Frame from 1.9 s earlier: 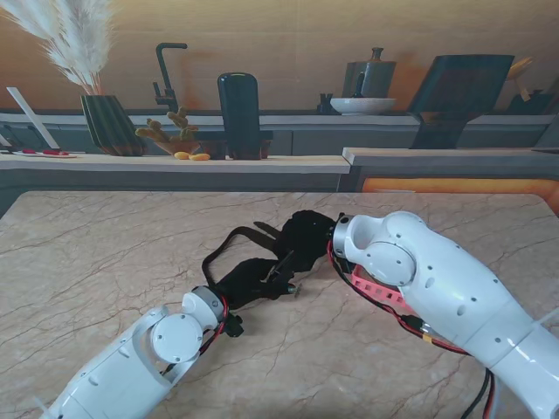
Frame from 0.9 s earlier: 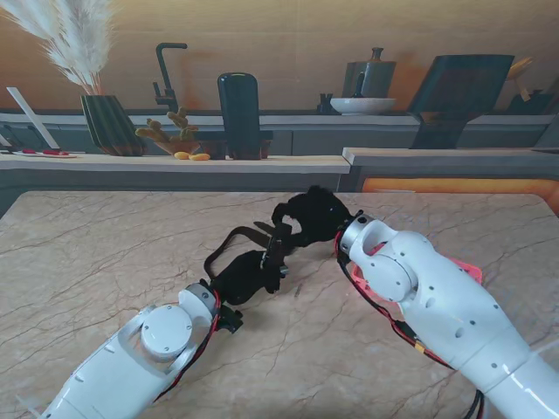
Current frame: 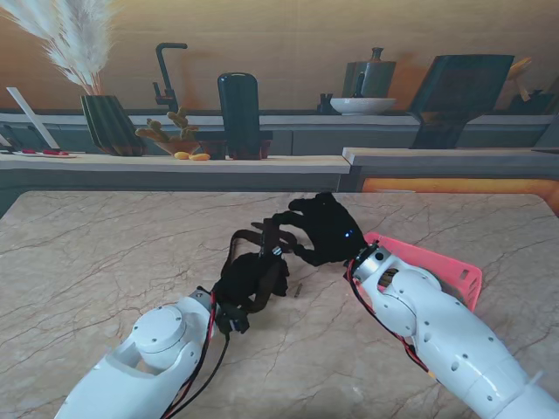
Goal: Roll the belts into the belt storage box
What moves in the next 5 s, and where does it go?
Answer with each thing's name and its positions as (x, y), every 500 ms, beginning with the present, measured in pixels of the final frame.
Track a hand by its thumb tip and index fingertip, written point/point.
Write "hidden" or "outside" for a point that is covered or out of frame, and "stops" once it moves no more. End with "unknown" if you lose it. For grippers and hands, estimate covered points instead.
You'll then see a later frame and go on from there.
dark brown belt: (260, 258) (260, 263) (262, 263) (264, 263) (265, 259) (266, 257) (265, 249) (262, 242) (254, 244) (251, 241) (251, 240)
left hand: (278, 251)/(276, 257) (276, 250)/(279, 258) (275, 248)/(280, 257) (274, 246)/(281, 256) (267, 242)/(275, 246) (263, 240)/(273, 226) (270, 251)/(276, 219) (277, 261)/(276, 214) (277, 253)/(269, 206) (275, 246)/(270, 212) (270, 241)/(269, 219)
right hand: (292, 248)/(273, 218) (283, 250)/(265, 223) (281, 248)/(267, 226) (279, 247)/(269, 229) (288, 242)/(280, 226) (292, 238)/(286, 225) (292, 235)/(288, 224) (287, 237)/(283, 225) (270, 253)/(264, 230) (265, 258)/(262, 230) (261, 265)/(262, 232)

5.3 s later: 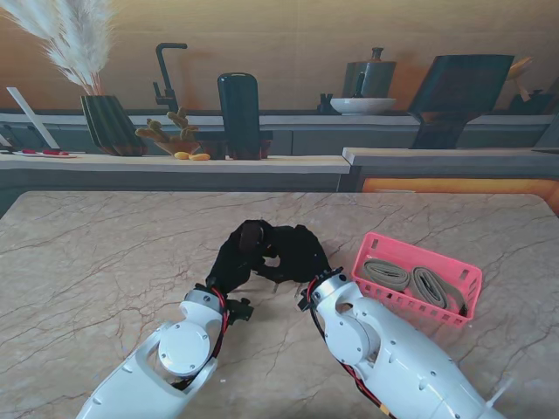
dark brown belt: (252, 239) (258, 237) (259, 239) (263, 240) (266, 242) (268, 244) (273, 244) (276, 244) (275, 244) (274, 244) (270, 245)
left hand: (266, 241)/(266, 223) (270, 244)/(273, 224) (274, 247)/(272, 228) (274, 249)/(274, 228) (274, 253)/(265, 226) (273, 252)/(268, 226) (277, 251)/(276, 223) (282, 256)/(280, 228) (279, 253)/(275, 233) (277, 251)/(270, 239) (273, 250)/(267, 242)
right hand: (258, 270)/(263, 234) (268, 268)/(270, 234) (277, 262)/(272, 233) (277, 263)/(275, 230) (262, 261)/(269, 226) (265, 253)/(272, 226) (278, 244)/(283, 222) (292, 234)/(292, 218) (291, 229)/(291, 214) (291, 225)/(290, 210) (288, 233)/(281, 211)

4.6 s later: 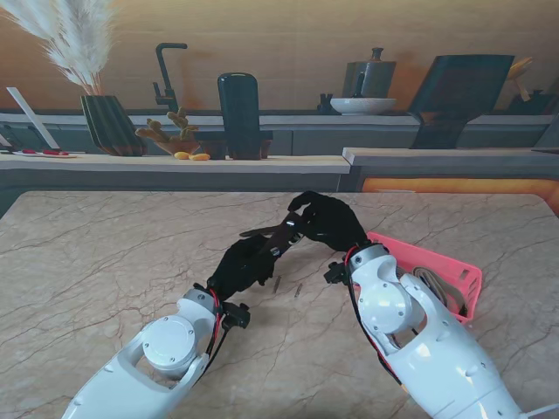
dark brown belt: (273, 244) (268, 246) (264, 249) (261, 253) (259, 250) (257, 244) (255, 240) (258, 240) (261, 242) (264, 244) (268, 245)
left hand: (276, 251)/(269, 240) (272, 249)/(266, 243) (269, 248)/(266, 245) (267, 245)/(266, 241) (268, 244)/(266, 233) (272, 244)/(265, 223) (275, 244)/(268, 217) (274, 242)/(271, 220) (278, 244)/(273, 225) (280, 247)/(274, 230) (279, 249)/(279, 229)
right hand: (291, 223)/(290, 209) (287, 236)/(278, 212) (282, 246)/(268, 220) (278, 247)/(265, 226) (276, 246)/(266, 227) (276, 248)/(266, 225) (274, 251)/(266, 226) (272, 265)/(267, 231) (268, 273)/(270, 234) (276, 260)/(281, 230) (274, 256)/(284, 230)

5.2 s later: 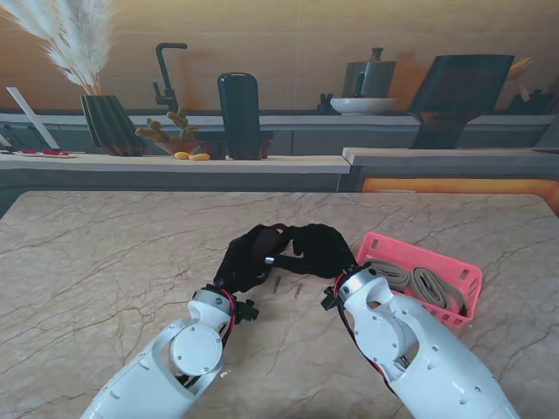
dark brown belt: (269, 245) (270, 244) (274, 242) (283, 239) (289, 237) (284, 238) (270, 241) (260, 247) (252, 251) stops
left hand: (279, 251)/(281, 227) (277, 251)/(279, 222) (278, 253)/(282, 219) (284, 258)/(283, 224) (284, 266)/(283, 226) (276, 267)/(277, 216) (282, 261)/(272, 203) (279, 255)/(268, 202) (275, 254)/(271, 216) (272, 244)/(269, 223) (277, 247)/(274, 231)
right hand: (268, 260)/(282, 232) (261, 256)/(276, 230) (264, 248)/(277, 225) (284, 230)/(296, 212) (301, 218)/(313, 205) (298, 216)/(310, 209) (279, 220)/(290, 219) (266, 232)/(279, 232) (260, 240)/(268, 237) (259, 264)/(266, 252) (277, 264)/(282, 252)

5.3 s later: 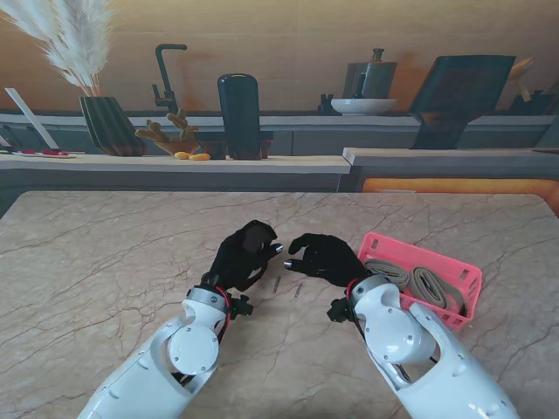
dark brown belt: (256, 246) (264, 247) (268, 250) (269, 251) (273, 252) (279, 251) (279, 247) (273, 248) (263, 254) (258, 258) (259, 248)
left hand: (280, 248)/(276, 236) (277, 252)/(277, 230) (273, 255)/(274, 232) (272, 256)/(273, 232) (274, 258)/(276, 229) (279, 262)/(279, 220) (284, 260)/(283, 220) (285, 261)/(284, 217) (283, 263)/(283, 218) (278, 257)/(279, 233) (282, 254)/(283, 242)
right hand: (286, 264)/(290, 251) (268, 264)/(282, 250) (255, 255)/(275, 238) (252, 252)/(271, 236) (265, 251)/(280, 234) (290, 242)/(301, 231) (301, 230)/(307, 227) (291, 228)/(295, 228) (266, 239)/(270, 235) (262, 251)/(266, 246) (275, 265)/(278, 251)

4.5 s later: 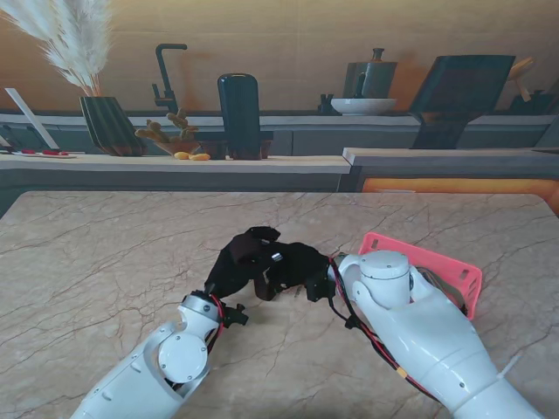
dark brown belt: (258, 258) (259, 248) (260, 244) (264, 244) (270, 248) (272, 250) (278, 251) (285, 248) stops
left hand: (278, 257)/(279, 233) (282, 254)/(283, 242) (283, 250)/(281, 239) (281, 251)/(280, 238) (277, 256)/(276, 237) (274, 258)/(272, 235) (278, 264)/(277, 232) (283, 267)/(284, 225) (285, 265)/(285, 218) (284, 263)/(283, 216) (286, 266)/(286, 220)
right hand: (262, 251)/(266, 246) (275, 265)/(278, 251) (290, 258)/(294, 248) (289, 254)/(297, 245) (268, 257)/(284, 240) (257, 258)/(275, 236) (271, 252)/(287, 234) (291, 240)/(305, 230) (300, 231)/(312, 227) (300, 234)/(312, 230) (306, 233)/(317, 228)

